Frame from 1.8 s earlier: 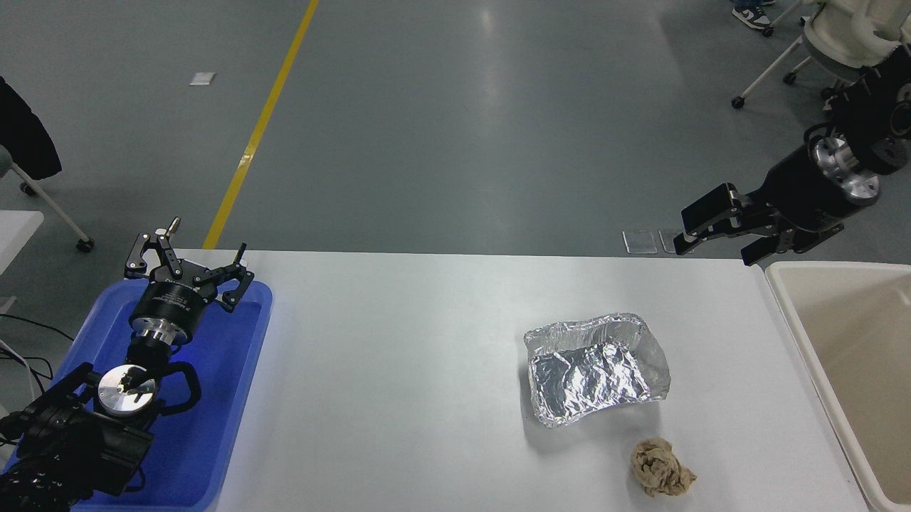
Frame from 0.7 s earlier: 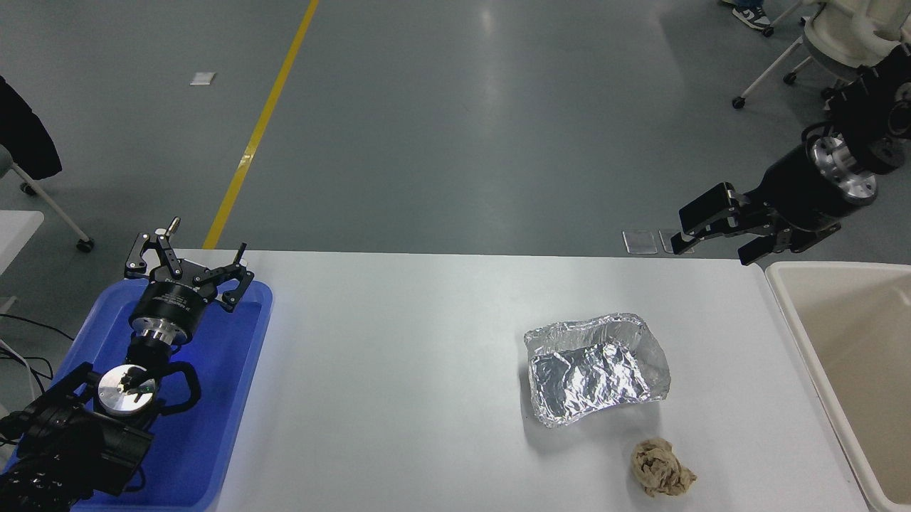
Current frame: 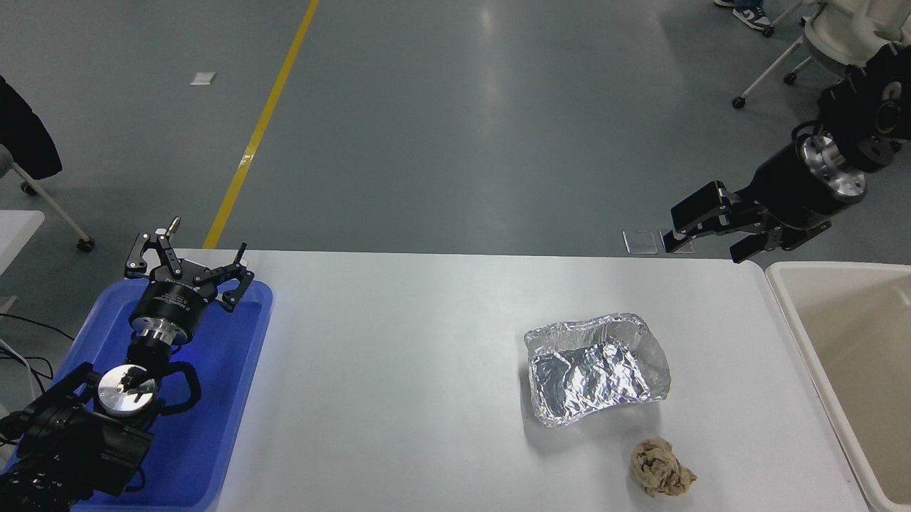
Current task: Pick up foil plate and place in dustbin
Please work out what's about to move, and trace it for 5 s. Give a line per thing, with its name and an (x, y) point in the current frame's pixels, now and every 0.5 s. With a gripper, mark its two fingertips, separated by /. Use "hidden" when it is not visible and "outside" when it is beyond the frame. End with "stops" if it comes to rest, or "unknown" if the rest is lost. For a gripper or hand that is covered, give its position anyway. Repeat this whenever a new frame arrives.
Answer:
aluminium foil tray: (596, 368) (596, 368) (596, 368) (596, 368) (596, 368) (596, 368) (596, 368) (596, 368) (596, 368) (602, 372) (608, 320)
robot's right gripper: (669, 243)/(730, 253) (654, 220)/(715, 236) (643, 205)/(703, 223) (652, 282)/(708, 296) (639, 320)/(691, 328) (626, 344)/(676, 349) (626, 347)/(675, 350) (617, 351)/(664, 353) (636, 352)/(643, 351) (648, 355)/(648, 355) (653, 323)/(653, 323)

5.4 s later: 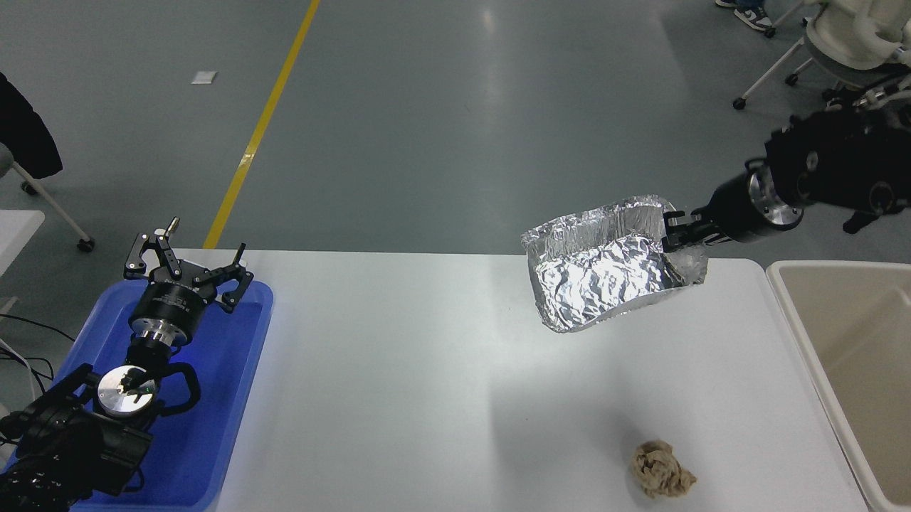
aluminium foil tray: (612, 265) (628, 207) (659, 189) (759, 199) (866, 255) (903, 309) (898, 337) (886, 373) hidden hidden hidden
robot's right gripper: (668, 248)/(668, 248) (690, 183)/(690, 183) (709, 171)/(709, 171) (827, 180)/(827, 180) outside outside outside outside outside (849, 221)/outside (764, 162)/(830, 174)

